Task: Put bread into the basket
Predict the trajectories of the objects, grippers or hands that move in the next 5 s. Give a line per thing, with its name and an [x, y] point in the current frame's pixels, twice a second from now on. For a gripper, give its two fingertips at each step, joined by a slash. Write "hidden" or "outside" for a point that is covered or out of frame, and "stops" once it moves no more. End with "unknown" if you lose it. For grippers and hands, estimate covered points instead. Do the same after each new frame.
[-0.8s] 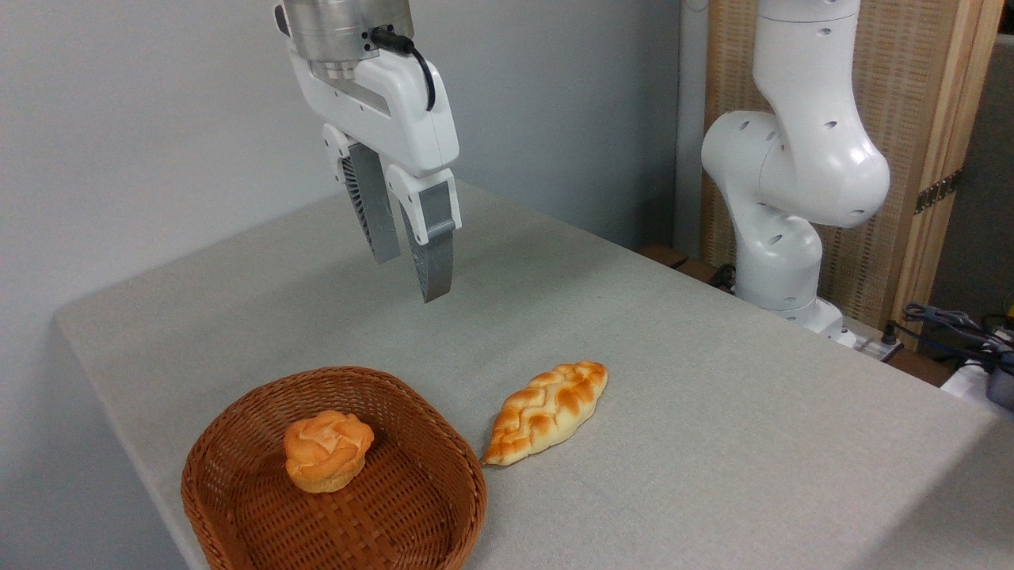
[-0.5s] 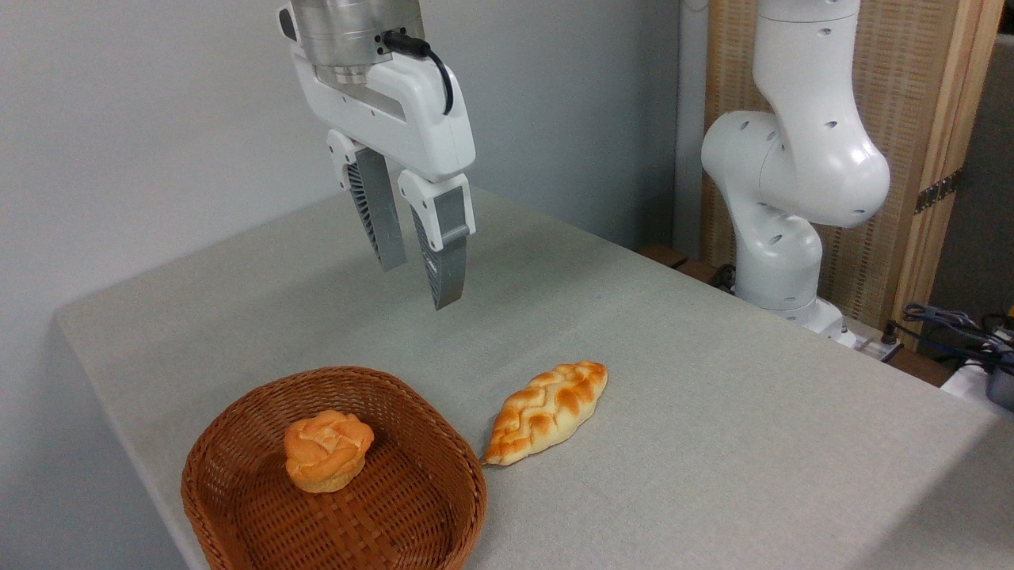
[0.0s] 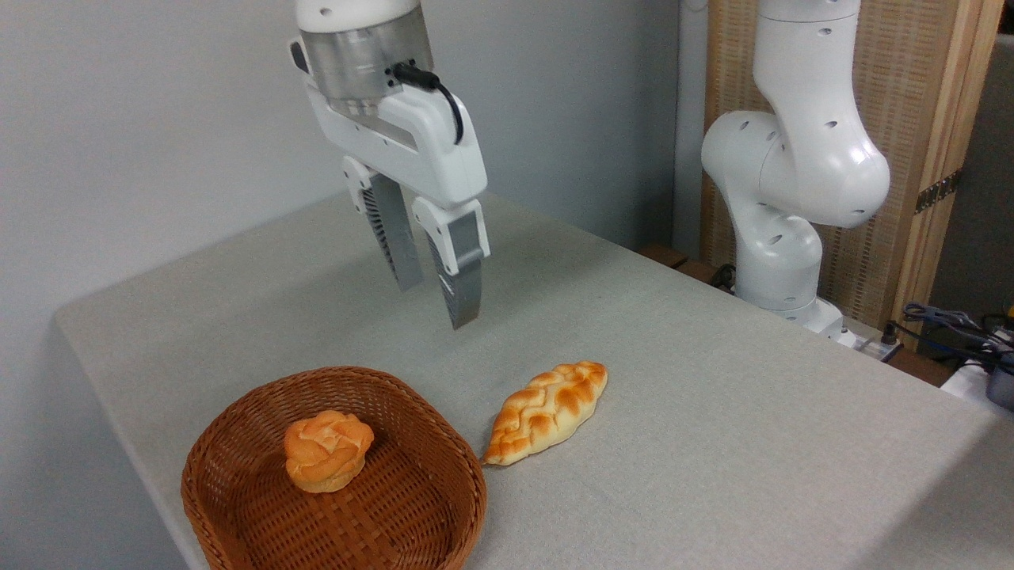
long braided bread: [545, 412] [545, 412] [545, 412] [545, 412] [544, 410] [539, 402] [540, 407] [528, 388] [390, 410] [317, 494] [326, 508]
robot gripper: [412, 287]/[466, 323] [540, 367]/[597, 402] [542, 379]/[597, 414] [540, 386]/[594, 423] [524, 380]/[579, 420] [524, 390]/[575, 429] [535, 409]/[562, 426] [517, 377]/[543, 396] [387, 394]/[407, 413] [315, 480]/[331, 503] [345, 417]/[371, 446]

